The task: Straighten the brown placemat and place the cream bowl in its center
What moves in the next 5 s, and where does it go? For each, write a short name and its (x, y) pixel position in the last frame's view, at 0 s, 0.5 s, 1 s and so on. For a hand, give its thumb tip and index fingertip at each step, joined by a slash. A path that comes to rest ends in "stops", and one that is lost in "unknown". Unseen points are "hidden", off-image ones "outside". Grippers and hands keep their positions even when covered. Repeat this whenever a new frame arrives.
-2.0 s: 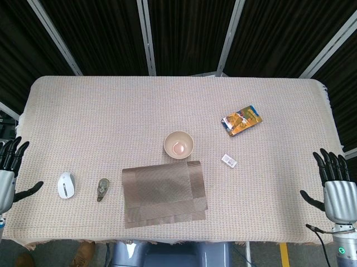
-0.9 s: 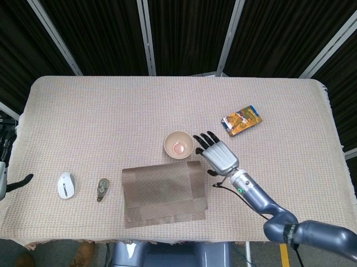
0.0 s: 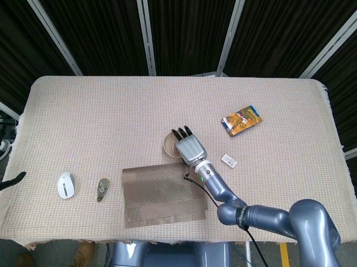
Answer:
cream bowl: (178, 144) (181, 135) (234, 137) (246, 141) (246, 145) stops
left robot hand: (25, 172)/(1, 139) (26, 173)/(2, 139) (33, 176)/(14, 137) (37, 178)/(20, 139) (47, 185)/(36, 145) (80, 201)/(83, 167) (111, 218)/(122, 197) (125, 223)/(137, 208) (128, 223)/(140, 209) (130, 221)/(140, 209) (133, 217)/(141, 210)
right robot hand: (184, 160)/(176, 148) (189, 150)/(184, 139) (238, 154)/(236, 144) (252, 158)/(250, 145) (265, 166)/(262, 135) (289, 182)/(299, 144) (292, 188)/(304, 150) (293, 189)/(306, 150) (293, 188)/(307, 149) (295, 188)/(309, 149) (295, 188)/(310, 149)

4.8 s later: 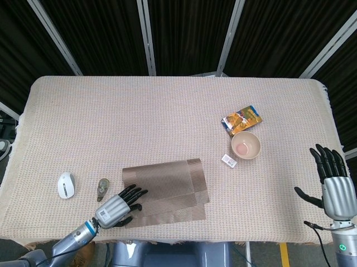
brown placemat: (165, 193) (165, 192) (165, 192) (165, 192) (164, 192) (162, 190) (153, 176) (147, 167) stops
left robot hand: (132, 217)/(141, 210) (134, 216)/(143, 210) (136, 214)/(141, 211) (137, 212)/(139, 211) (137, 200)/(139, 199) (131, 151)/(132, 150) (105, 143)/(102, 120) (76, 140)/(66, 101) (49, 171)/(34, 131) (43, 172)/(28, 131) (43, 171)/(29, 131)
right robot hand: (295, 188)/(310, 149) (295, 188)/(311, 149) (295, 188)/(311, 149) (295, 188)/(312, 148) (296, 187)/(312, 148) (293, 187)/(308, 148) (291, 187)/(303, 148) (282, 191)/(287, 154) (240, 201)/(220, 172) (200, 200)/(188, 188) (191, 198)/(181, 189)

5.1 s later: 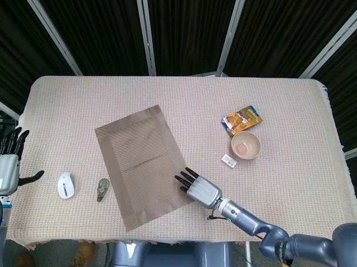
brown placemat: (147, 167) (147, 167) (146, 167) (151, 173) (170, 180) (177, 168) (181, 159) stops
left robot hand: (44, 171)/(29, 131) (45, 172)/(31, 132) (45, 172)/(31, 132) (45, 172)/(31, 132) (47, 174)/(35, 133) (47, 173)/(34, 133) (46, 173)/(34, 133) (63, 176)/(58, 139) (97, 180)/(104, 155) (115, 184)/(122, 163) (122, 183)/(129, 164)
right robot hand: (191, 197)/(181, 189) (191, 197)/(181, 189) (191, 195)/(178, 182) (189, 197)/(180, 190) (211, 198)/(205, 192) (207, 172)/(195, 165) (214, 150)/(197, 140) (257, 157)/(244, 125) (285, 182)/(296, 143) (284, 184)/(297, 146) (284, 185)/(296, 146)

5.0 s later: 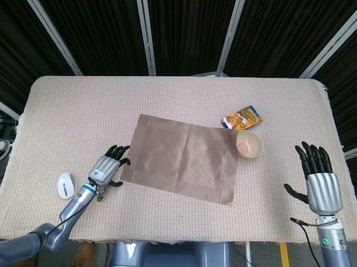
brown placemat: (182, 159) (182, 159) (182, 159) (182, 159) (182, 159) (188, 161) (179, 178) (171, 184) (167, 187) stops
left robot hand: (122, 183)/(129, 164) (125, 182)/(132, 165) (127, 181)/(133, 166) (128, 180)/(134, 166) (129, 180)/(133, 173) (138, 192)/(140, 187) (137, 220)/(139, 216) (122, 221)/(125, 217) (114, 221)/(124, 210) (92, 193)/(99, 155) (52, 175)/(41, 135)
right robot hand: (284, 185)/(296, 146) (287, 185)/(298, 146) (287, 185)/(299, 146) (288, 185)/(300, 146) (288, 185)/(300, 146) (287, 185)/(300, 146) (286, 186)/(297, 147) (284, 187)/(296, 148) (284, 187)/(296, 148) (281, 189)/(288, 149) (259, 181)/(252, 145)

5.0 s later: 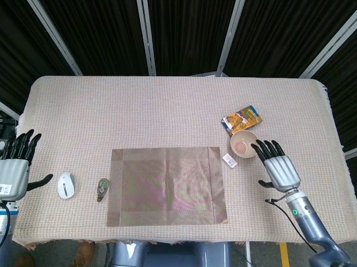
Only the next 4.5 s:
cream bowl: (245, 144) (245, 144) (245, 144) (239, 142) (208, 156) (163, 182) (162, 182) (169, 180) stops
left robot hand: (52, 175)/(41, 135) (46, 171)/(32, 131) (48, 172)/(36, 132) (49, 173)/(37, 132) (49, 173)/(37, 132) (45, 173)/(32, 131) (45, 173)/(32, 132) (47, 173)/(34, 132) (42, 174)/(29, 133) (37, 184)/(22, 144)
right robot hand: (259, 181)/(252, 145) (245, 166)/(238, 139) (248, 160)/(245, 149) (242, 159)/(240, 150) (215, 172)/(210, 162) (171, 194)/(164, 185) (168, 194)/(161, 185) (175, 192)/(161, 180) (210, 187)/(186, 159) (269, 182)/(264, 146)

